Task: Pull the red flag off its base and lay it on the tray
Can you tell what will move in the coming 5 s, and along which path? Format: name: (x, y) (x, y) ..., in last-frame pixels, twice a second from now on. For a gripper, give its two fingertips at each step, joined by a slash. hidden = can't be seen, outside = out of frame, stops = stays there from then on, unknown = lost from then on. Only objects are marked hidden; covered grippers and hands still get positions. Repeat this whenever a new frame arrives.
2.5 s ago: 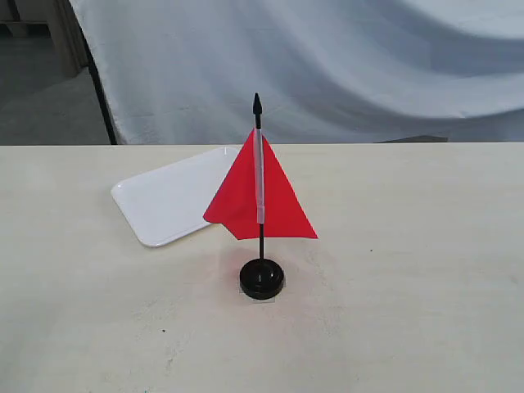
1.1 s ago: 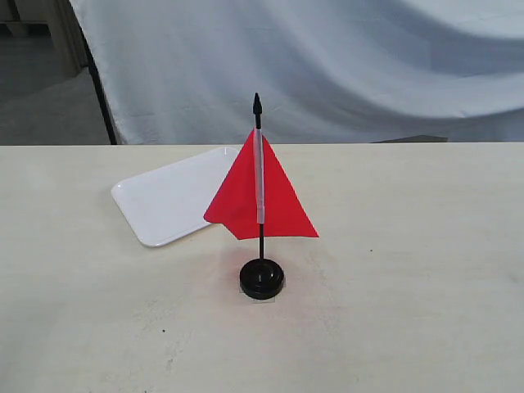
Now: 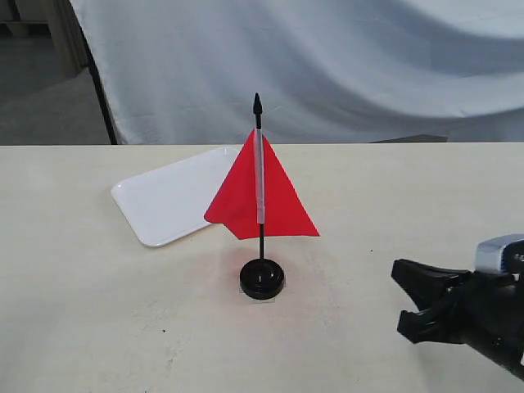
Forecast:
red flag with black pole: (260, 195) (260, 195) (260, 195) (260, 195) (256, 192) (263, 171) (260, 100) (199, 161) (169, 184) (166, 189) (166, 198)
robot's right gripper: (401, 267)/(401, 266) (356, 281)/(360, 280) (297, 279)/(350, 242) (248, 259)/(298, 216) (239, 217)/(267, 195) (238, 197)/(240, 196) (274, 116)/(276, 113) (230, 166)/(230, 163) (208, 186)/(208, 184) (215, 188)/(213, 164) (213, 205)/(209, 161)

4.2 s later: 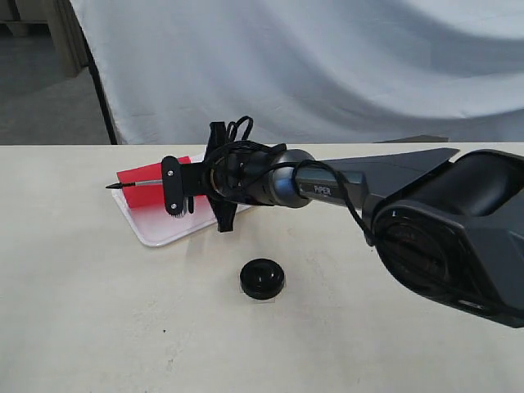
red flag with black pole: (165, 183) (166, 192) (166, 200) stops
robot's right gripper: (212, 177)/(211, 174) (215, 199)/(212, 156) (207, 199)/(203, 168) (217, 192)/(217, 191) (339, 164)/(339, 164) outside outside outside outside outside outside

